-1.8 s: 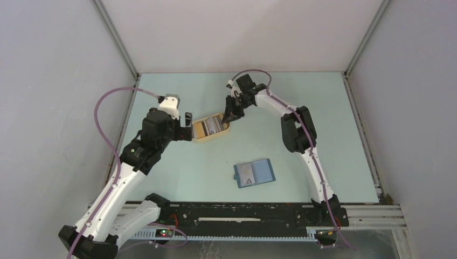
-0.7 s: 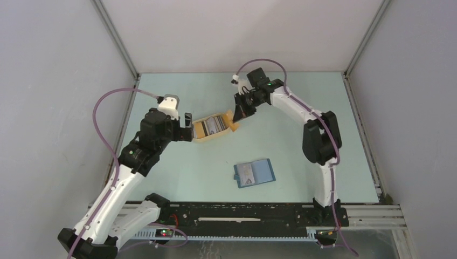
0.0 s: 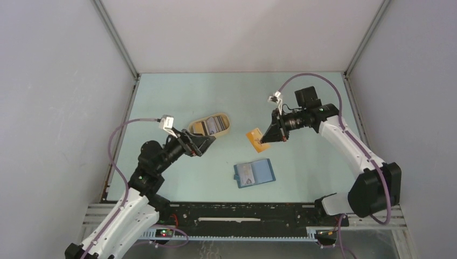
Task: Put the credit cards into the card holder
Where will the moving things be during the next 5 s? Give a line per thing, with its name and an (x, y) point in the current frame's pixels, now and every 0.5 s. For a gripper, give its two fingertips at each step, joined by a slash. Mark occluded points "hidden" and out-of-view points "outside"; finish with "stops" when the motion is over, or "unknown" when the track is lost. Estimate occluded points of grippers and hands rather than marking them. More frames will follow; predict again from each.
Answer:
orange credit card: (258, 140) (257, 144) (256, 149) (255, 153) (255, 154) (252, 156) (249, 161) (247, 168) (246, 173) (248, 172) (250, 172)
robot's left gripper: (203, 135)/(214, 136) (220, 143)/(229, 147) (229, 145)/(236, 147) (237, 148)/(242, 149) (245, 148)/(247, 149) (249, 149)/(249, 149) (244, 153)/(244, 153) (244, 165)/(244, 165) (243, 165)/(243, 165) (244, 162)/(244, 162) (246, 166)/(246, 166)
robot's right gripper: (261, 140)/(261, 140) (262, 153)/(262, 153) (259, 153)/(259, 153) (258, 152)/(258, 152) (256, 154)/(256, 154) (256, 156)/(256, 156) (263, 153)/(265, 149) (265, 161)/(265, 161) (265, 168)/(265, 168) stops

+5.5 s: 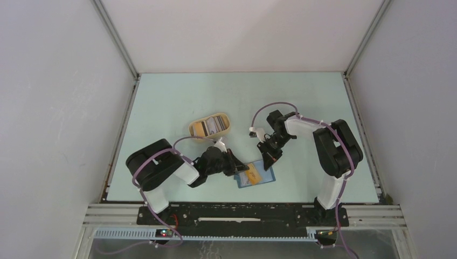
robot's right gripper: (265, 169)/(265, 169) (265, 169)/(265, 169) (265, 169)/(265, 169) (265, 169)/(265, 169) (265, 170)/(265, 170) (265, 170)/(265, 170) (263, 167)/(264, 166) (252, 170)/(252, 169) (243, 175)/(243, 174) (248, 175)/(248, 174) (253, 174)/(253, 174)

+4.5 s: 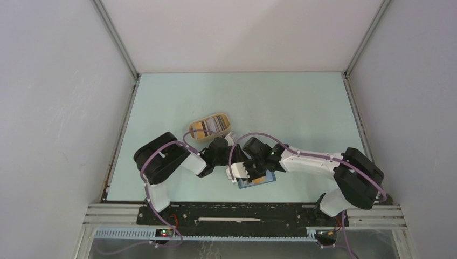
robot's left gripper: (253, 166)/(255, 165) (253, 166)/(255, 165) (251, 165)/(255, 164) (239, 158)/(244, 158) (212, 145)/(225, 151) (217, 154)/(230, 165) (219, 156)/(230, 172) (223, 160)/(232, 176) (235, 169)/(238, 184) (239, 177)/(239, 180) (241, 173)/(241, 173)
robot's right gripper: (249, 175)/(249, 175) (253, 174)/(253, 173) (260, 169)/(260, 167) (265, 165)/(264, 157) (265, 174)/(263, 163) (266, 175)/(264, 165) (267, 174)/(266, 165) (267, 168)/(267, 162) (268, 168)/(268, 163) (267, 169)/(268, 164) (268, 164)/(271, 161)

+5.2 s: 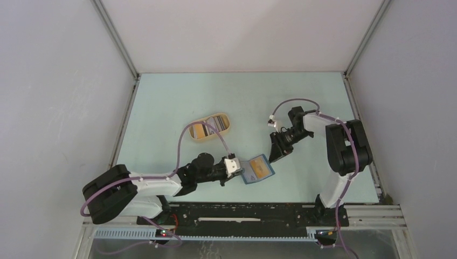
blue card holder: (256, 169) (257, 168) (259, 166) (260, 165) (260, 165) (261, 165) (261, 165) (261, 165) (261, 165) (263, 163) (254, 158)
robot's left gripper: (242, 172)/(242, 172) (257, 159)/(257, 159) (268, 155)/(268, 155) (260, 147)/(268, 151) (235, 135)/(247, 142) (232, 150)/(245, 154) (240, 158)/(252, 156) (247, 163)/(255, 155) (251, 165)/(257, 157) (256, 160)/(257, 159) (250, 152)/(251, 153)
robot's right gripper: (269, 161)/(272, 160) (267, 163)/(269, 163) (276, 153)/(279, 154) (282, 140)/(283, 138) (263, 163)/(263, 158) (267, 162)/(268, 159) (267, 162)/(269, 159) (268, 162)/(269, 159) (268, 162)/(269, 160) (269, 162)/(270, 160) (286, 145)/(288, 140)

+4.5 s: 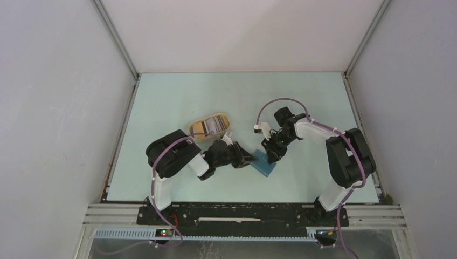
blue card holder: (263, 163) (253, 158) (248, 151) (251, 155) (254, 161) stops
robot's left gripper: (256, 159)/(257, 158) (249, 152)/(251, 153) (248, 151)/(249, 153) (256, 157)/(257, 159) (254, 158)/(259, 172) (254, 163)/(264, 184) (243, 152)/(256, 171) (228, 143)/(241, 154) (238, 152)/(244, 154) (246, 152)/(251, 153) (242, 154)/(248, 155)
robot's right gripper: (269, 162)/(271, 160) (286, 144)/(289, 139) (288, 140)/(291, 136) (288, 140)/(291, 136) (288, 140)/(291, 136) (288, 141)/(290, 137) (281, 142)/(288, 126) (268, 149)/(275, 140) (264, 150)/(272, 148) (265, 155)/(270, 154) (265, 156)/(268, 155)

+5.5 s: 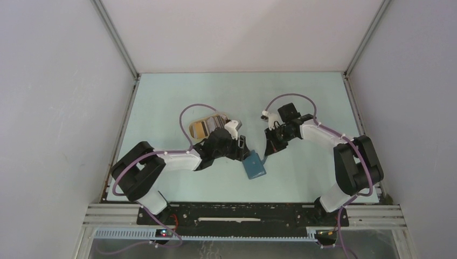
robot's left gripper: (241, 149)/(250, 153) (247, 157)/(251, 158) (243, 154)/(249, 155) (250, 161)/(252, 161) stops
robot's right gripper: (266, 155)/(266, 155) (262, 156)/(262, 156) (263, 157)/(263, 157) (263, 156)/(263, 156) (261, 157)/(261, 157) (259, 164)/(259, 164) stops

